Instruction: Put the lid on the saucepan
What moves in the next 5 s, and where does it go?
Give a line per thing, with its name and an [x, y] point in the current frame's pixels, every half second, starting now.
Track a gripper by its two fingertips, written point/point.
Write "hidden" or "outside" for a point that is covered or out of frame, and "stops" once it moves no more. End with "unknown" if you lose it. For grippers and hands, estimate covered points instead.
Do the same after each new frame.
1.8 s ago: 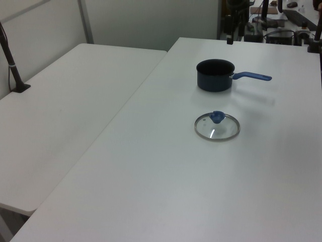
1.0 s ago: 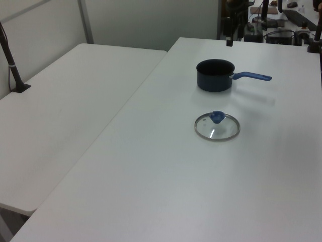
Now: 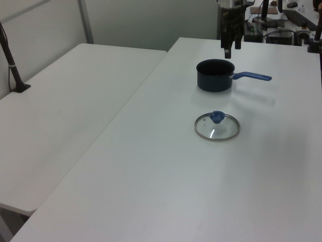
gripper: [237, 50]/[228, 59] [228, 69]/[219, 79] [221, 88]/[211, 99] [222, 99]/[212, 111] [221, 105]/[211, 117] [221, 109]/[211, 121] [222, 111]/[211, 123] [222, 112]/[212, 123] [221, 115]/[213, 124] [221, 115]/[213, 124] [220, 110]/[213, 119]

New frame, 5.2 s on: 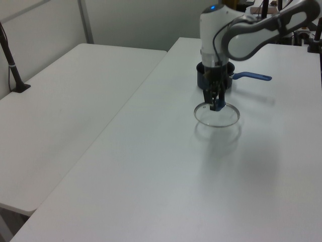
glass lid with blue knob: [217, 113] [222, 88] [224, 72] [224, 66] [222, 60] [221, 59] [219, 59] [215, 62] [214, 62] [214, 65] [214, 65]
gripper: [221, 102]/[214, 110] [227, 80]/[219, 87] [230, 61]/[220, 67] [230, 56]/[220, 62] [228, 51]/[217, 56] [228, 50]/[216, 55] [225, 50]/[214, 55] [222, 54]/[210, 59] [221, 54]/[210, 59] [221, 58]/[209, 61] [221, 58]/[209, 61]

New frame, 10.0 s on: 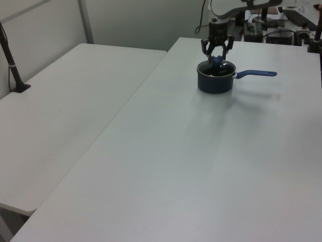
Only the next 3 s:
gripper: [223, 60]/[211, 62] [222, 61]/[210, 63] [225, 59]/[206, 63] [227, 39]/[212, 44] [234, 38]/[220, 44] [244, 37]/[234, 44] unknown

